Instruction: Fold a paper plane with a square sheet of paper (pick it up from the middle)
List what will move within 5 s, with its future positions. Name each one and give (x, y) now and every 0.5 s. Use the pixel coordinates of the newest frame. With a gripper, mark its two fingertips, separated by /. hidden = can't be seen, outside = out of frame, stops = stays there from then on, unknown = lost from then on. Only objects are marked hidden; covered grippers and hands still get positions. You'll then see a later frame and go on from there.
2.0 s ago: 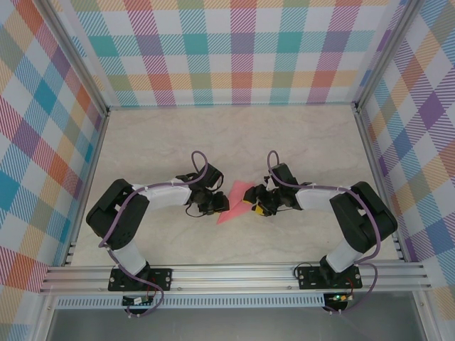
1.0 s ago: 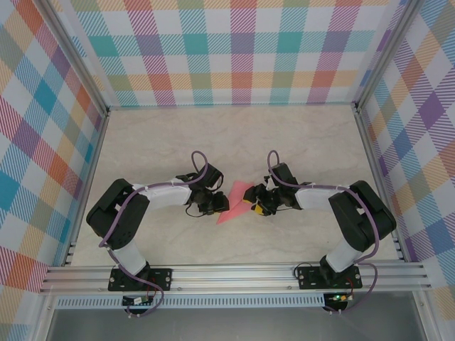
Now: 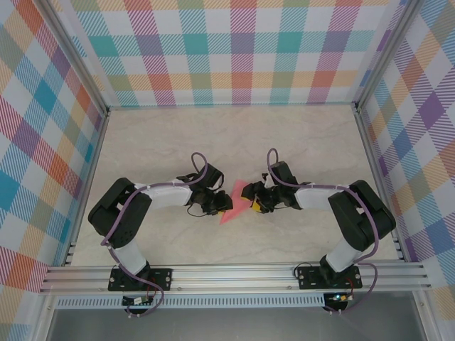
pink folded paper: (240, 199) (238, 198) (237, 197) (236, 198) (235, 199) (234, 196) (235, 193) (235, 192) (235, 191) (234, 187) (225, 178)
robot's left gripper: (226, 210)/(230, 208) (223, 209)/(228, 207) (217, 207)/(223, 205) (216, 207)/(223, 205) (216, 207)/(223, 206) (211, 201)/(222, 199) (212, 209)/(225, 217) (213, 204)/(224, 213) (217, 205)/(221, 209) (218, 205)/(219, 205) (223, 196)/(223, 196)
robot's right gripper: (240, 198)/(249, 205) (239, 195)/(247, 202) (239, 195)/(247, 202) (238, 195)/(245, 202) (234, 192)/(239, 196) (235, 192)/(236, 193) (233, 186)/(235, 188) (235, 187)/(237, 189) (234, 186)/(237, 188) (235, 186)/(239, 189) (252, 167)/(269, 178)

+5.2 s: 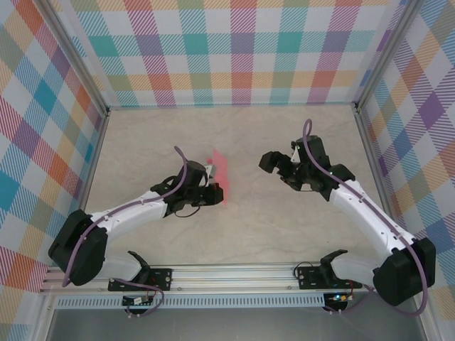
pink folded paper: (219, 173) (232, 181) (225, 193) (224, 194) (224, 194) (225, 194) (228, 194) (229, 195) stops
robot's left gripper: (224, 196)/(224, 196) (236, 200)/(237, 200) (227, 215)/(230, 213) (211, 215)/(220, 211) (198, 211)/(206, 208) (200, 211)/(208, 207) (206, 209)/(216, 205) (211, 206)/(221, 200) (216, 204)/(223, 199) (218, 202)/(224, 197) (223, 197)/(226, 194)
robot's right gripper: (261, 164)/(280, 176) (262, 178)/(282, 190) (251, 185)/(266, 194) (239, 198)/(245, 202) (222, 200)/(226, 201) (224, 203)/(228, 204) (232, 205)/(236, 207) stops

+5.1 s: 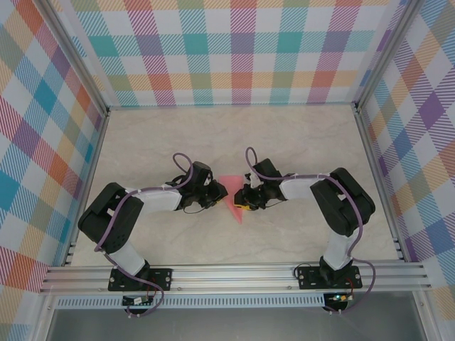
pink folded paper: (232, 194) (236, 194) (237, 195) (237, 195) (236, 195) (235, 196) (234, 197) (233, 197) (230, 197) (228, 200) (228, 203)
robot's left gripper: (224, 196)/(226, 194) (225, 200)/(225, 200) (227, 198)/(227, 198) (227, 198)/(227, 198) (227, 198)/(227, 198) (227, 197)/(227, 197) (227, 197)/(227, 197) (226, 197)/(226, 197) (210, 191)/(219, 185) (203, 194)/(215, 186) (208, 203)/(221, 195)
robot's right gripper: (234, 204)/(238, 206) (241, 197)/(249, 200) (242, 215)/(251, 210) (234, 219)/(240, 209) (231, 217)/(238, 207) (232, 213)/(236, 207) (234, 211)/(237, 206) (236, 206)/(236, 206) (233, 209)/(233, 209) (231, 215)/(231, 214) (231, 215)/(231, 215)

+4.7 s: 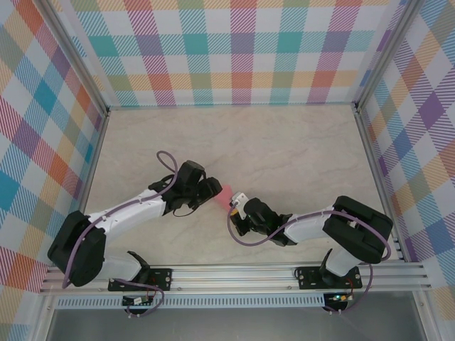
robot's left gripper: (205, 198)/(219, 189) (212, 205)/(221, 198) (220, 200)/(220, 200) stops

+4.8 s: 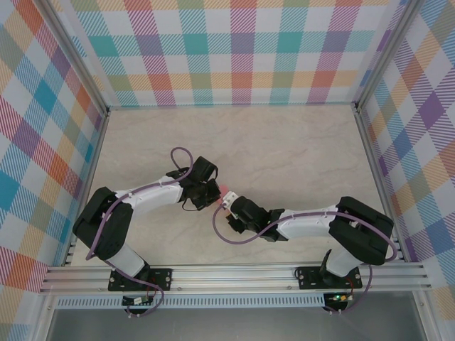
robot's left gripper: (217, 199)/(217, 199) (217, 199)/(217, 199) (212, 201)/(219, 197) (200, 194)/(212, 186) (203, 198)/(214, 191) (213, 199)/(222, 193) (223, 200)/(230, 194) (225, 202)/(233, 196) (224, 203)/(232, 198) stops
robot's right gripper: (230, 215)/(233, 211) (230, 214)/(232, 212) (230, 214)/(230, 214) (227, 217)/(227, 217) (232, 216)/(232, 216) (233, 217)/(233, 217) (234, 218)/(234, 218) (234, 218)/(234, 218) (234, 218)/(234, 218) (235, 220)/(237, 220) (237, 222)/(239, 223)

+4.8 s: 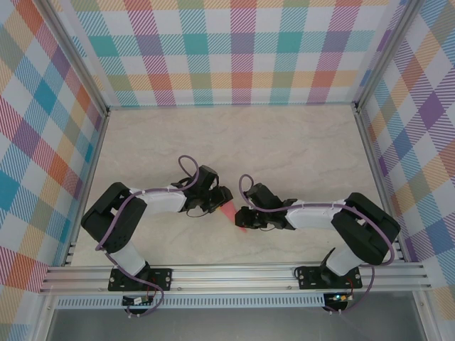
robot's right gripper: (236, 221)/(238, 222) (238, 223)/(240, 223) (239, 226)/(239, 226) (239, 229)/(239, 229) (243, 232)/(244, 232) (244, 233)/(246, 233) (240, 230)/(247, 230) stops

